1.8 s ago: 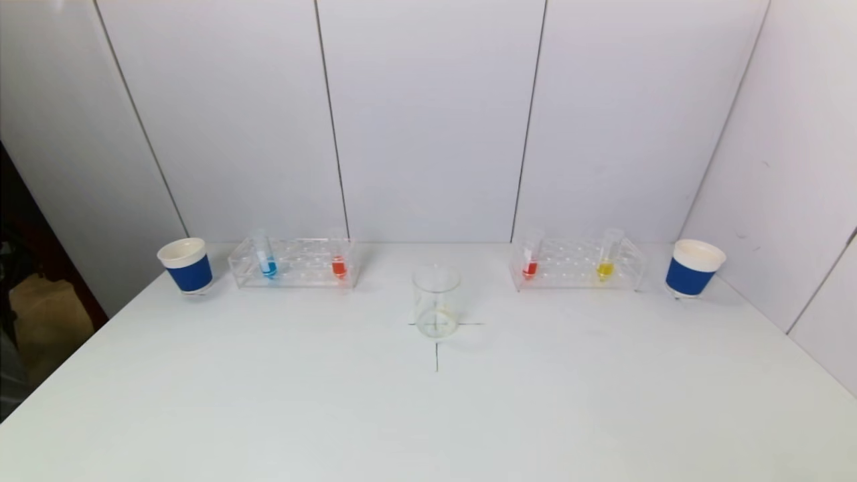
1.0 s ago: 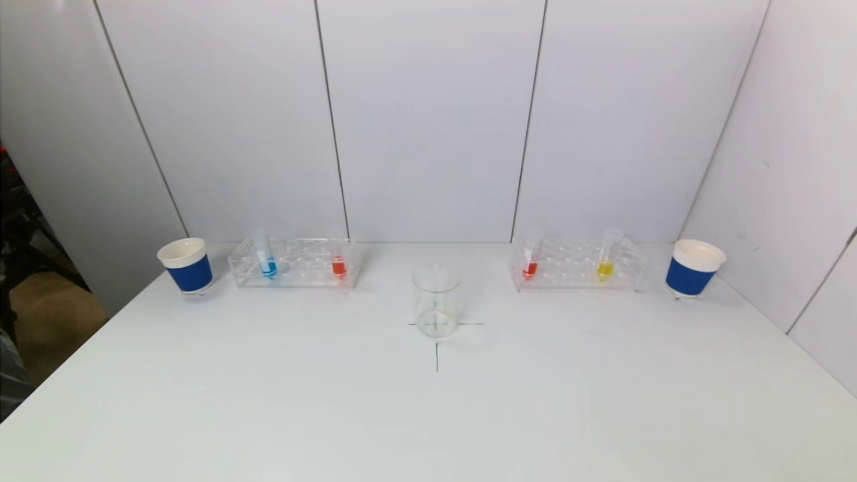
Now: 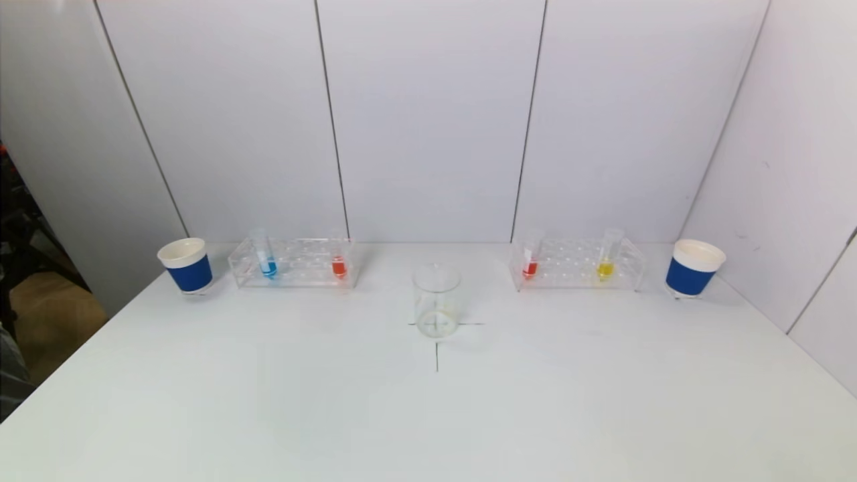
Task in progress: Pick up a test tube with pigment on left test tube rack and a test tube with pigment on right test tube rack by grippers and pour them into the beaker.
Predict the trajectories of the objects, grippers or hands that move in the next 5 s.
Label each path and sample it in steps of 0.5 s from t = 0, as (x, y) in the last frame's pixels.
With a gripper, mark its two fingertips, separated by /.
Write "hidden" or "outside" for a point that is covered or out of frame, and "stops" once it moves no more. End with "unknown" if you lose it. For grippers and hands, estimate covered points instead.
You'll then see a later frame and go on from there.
robot's left gripper: outside (43, 203)/(141, 209) (191, 215)/(263, 220) (270, 236)/(329, 242) (291, 246)/(346, 250) (301, 243)/(354, 247) (299, 240)/(350, 242) (300, 236)/(350, 238) (299, 234)/(349, 236) (301, 233)/(351, 236) (305, 229)/(355, 232)

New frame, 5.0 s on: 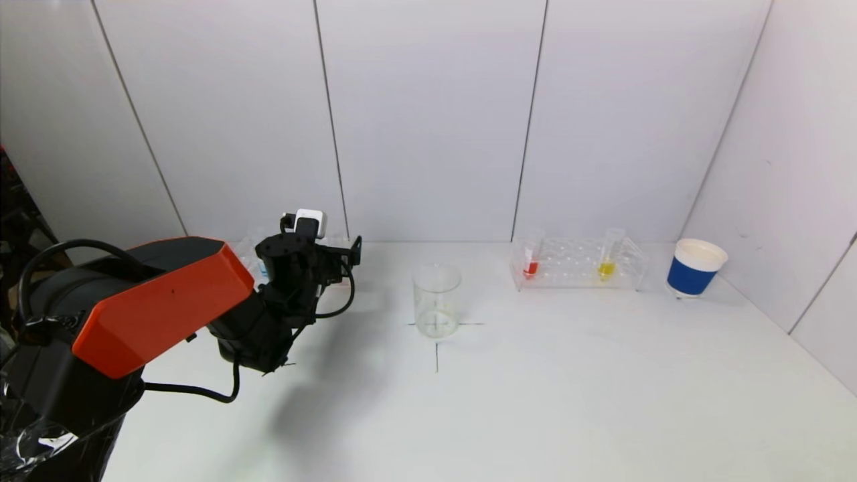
test tube with red pigment: (337, 256) (337, 256) (337, 256) (337, 256) (337, 256) (337, 256) (337, 256) (337, 254) (334, 243) (329, 211) (334, 177)
robot's left gripper: (305, 229)/(355, 232) (307, 227)/(357, 231) (311, 230)/(360, 234) (312, 233)/(361, 237) (311, 231)/(360, 234) (323, 233)/(347, 234) (329, 233)/(340, 234) (329, 231)/(340, 232) (324, 220)/(336, 221) (321, 186)/(333, 188) (330, 150)/(344, 152)

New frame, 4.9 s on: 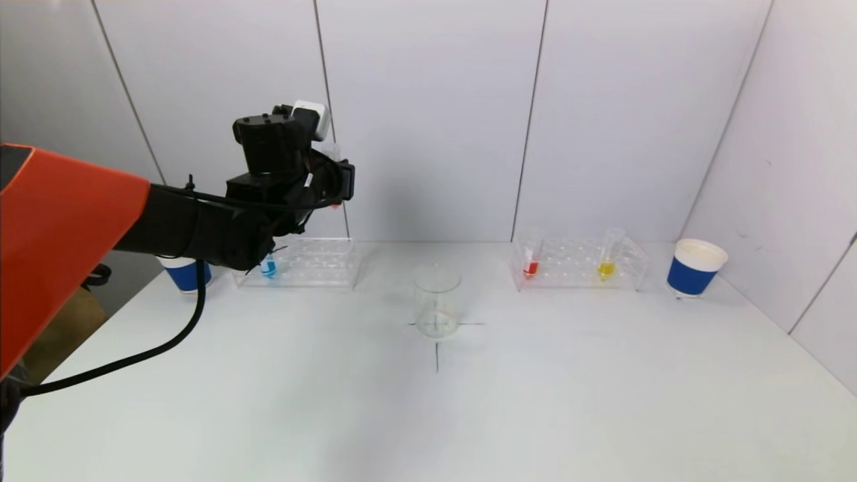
test tube with red pigment: (331, 174) (355, 193) (380, 211) (398, 229) (404, 244) (398, 246) (390, 246) (376, 232) (362, 209) (354, 219) (346, 228)
robot's left gripper: (327, 151)/(341, 153) (361, 150)/(374, 154) (402, 171)/(411, 178) (414, 210)/(419, 222) (421, 226)/(423, 240) (418, 228)/(420, 242) (403, 232)/(404, 245) (390, 214)/(392, 226) (374, 188)/(377, 201) (367, 200)/(371, 214) (358, 208)/(362, 222)

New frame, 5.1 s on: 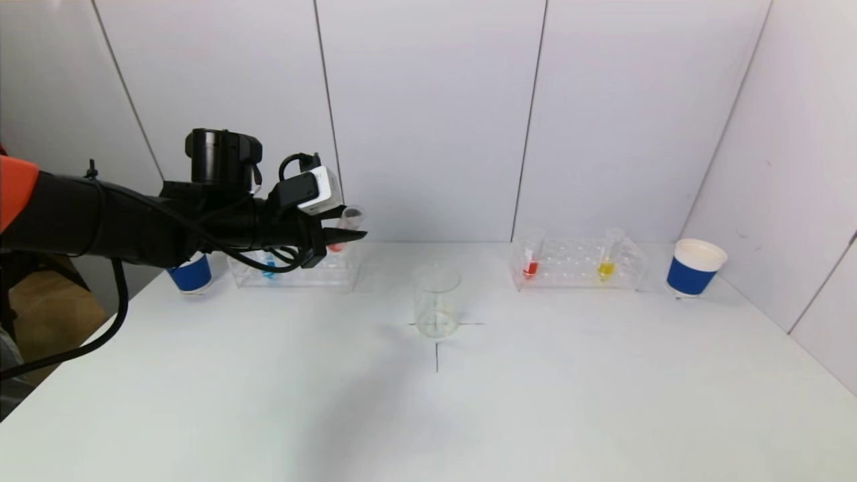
test tube with red pigment: (345, 229) (312, 216) (283, 205) (274, 209) (271, 212) (271, 215) (270, 217) (283, 220) (310, 199) (354, 187) (386, 191)
robot's left gripper: (357, 209)/(361, 223) (323, 198)/(329, 211) (290, 179)/(299, 191) (281, 186)/(290, 198) (273, 181)/(282, 193) (273, 183)/(282, 195) (278, 190)/(287, 202) (290, 194)/(298, 205) (314, 179)/(322, 190) (361, 158)/(368, 168) (399, 167)/(404, 179)

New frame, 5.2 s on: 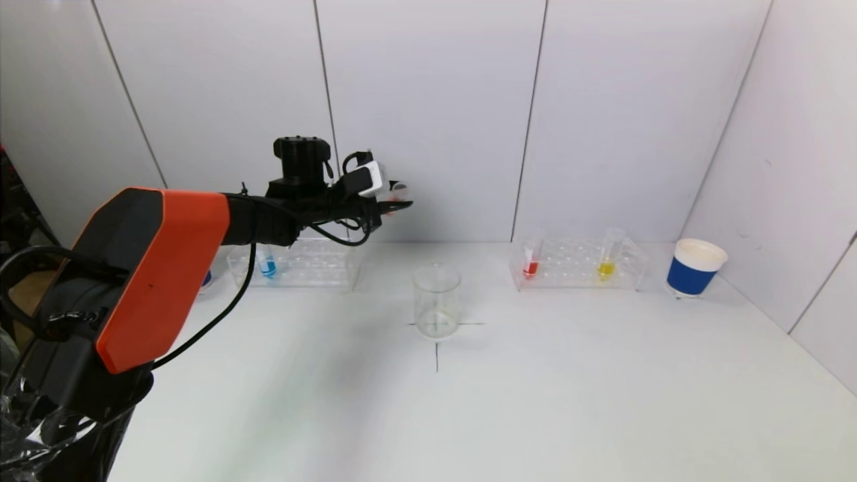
test tube with red pigment: (395, 194) (409, 196) (424, 194) (436, 197) (433, 209) (422, 220) (419, 224) (422, 223) stops
robot's left gripper: (406, 179)/(409, 191) (415, 184)/(418, 196) (434, 178)/(437, 190) (446, 175)/(449, 188) (444, 191)/(446, 204) (432, 209)/(433, 222) (427, 209)/(427, 222) (435, 211)/(435, 224) stops

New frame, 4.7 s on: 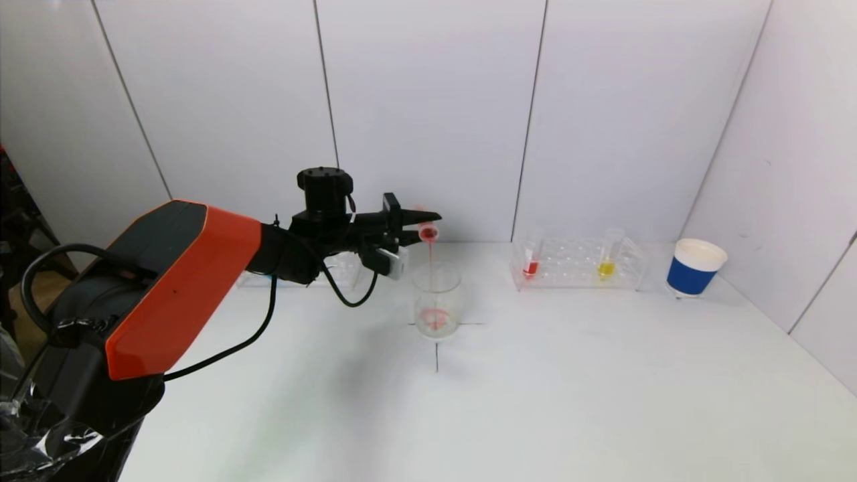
test tube with red pigment: (424, 221) (424, 217) (423, 212) (424, 207) (424, 207) (426, 205) (417, 191) (378, 156) (304, 134) (184, 126) (143, 164)
robot's left gripper: (439, 212)/(437, 223) (439, 210)/(437, 220) (437, 204)/(435, 214) (438, 200)/(436, 210) (439, 199)/(436, 209) (440, 200)/(437, 210) (429, 183)/(428, 196) (381, 130)/(389, 143) (312, 106)/(326, 113) (183, 86)/(201, 88) (125, 134)/(143, 135)

